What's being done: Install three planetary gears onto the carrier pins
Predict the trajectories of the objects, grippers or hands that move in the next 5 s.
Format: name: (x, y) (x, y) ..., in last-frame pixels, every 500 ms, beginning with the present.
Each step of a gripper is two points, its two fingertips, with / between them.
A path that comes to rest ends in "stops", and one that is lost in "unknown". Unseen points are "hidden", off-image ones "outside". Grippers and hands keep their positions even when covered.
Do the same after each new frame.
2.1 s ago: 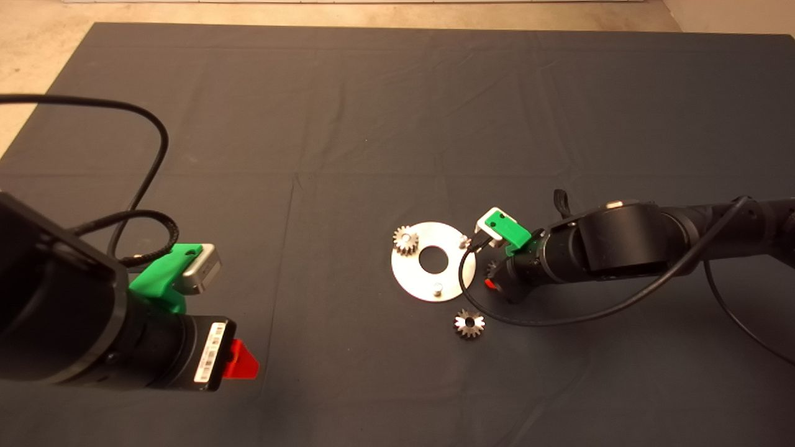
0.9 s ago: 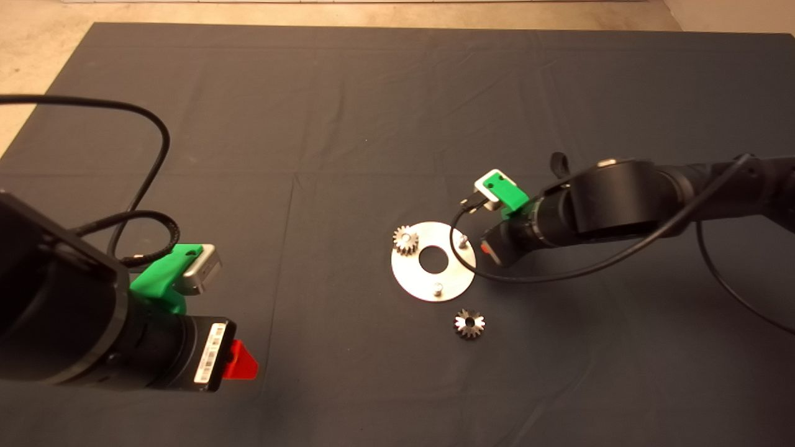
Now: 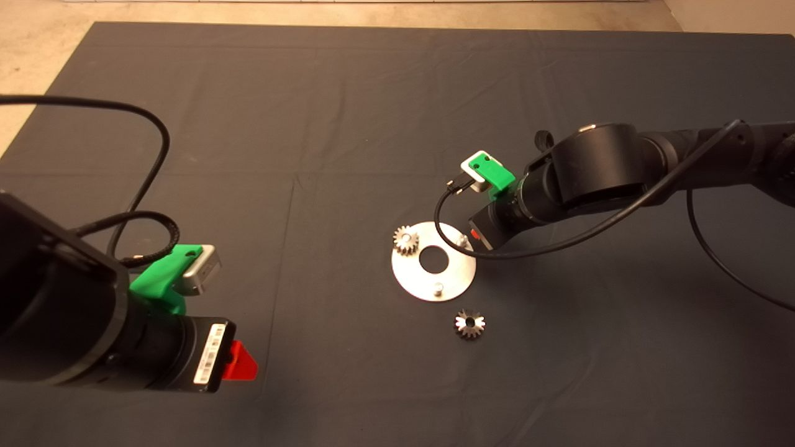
robot's right gripper: (477, 230)/(494, 218) (478, 229)/(495, 218) (484, 225)/(501, 215) (483, 225)/(501, 216) (470, 228)/(487, 218) (464, 229)/(482, 219) (461, 230)/(478, 220) (454, 236)/(470, 225) stops

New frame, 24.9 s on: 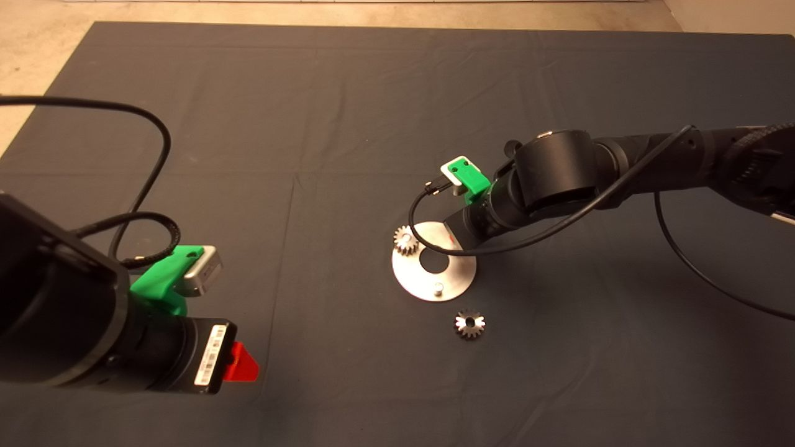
robot's right gripper: (455, 233)/(473, 223) (455, 233)/(473, 224) (456, 233)/(474, 224) (455, 236)/(473, 227) (455, 236)/(473, 227) (455, 241)/(473, 232) (455, 241)/(473, 232) (455, 241)/(473, 231) (453, 242)/(474, 231) (465, 226)/(492, 209) (507, 271)/(539, 244)

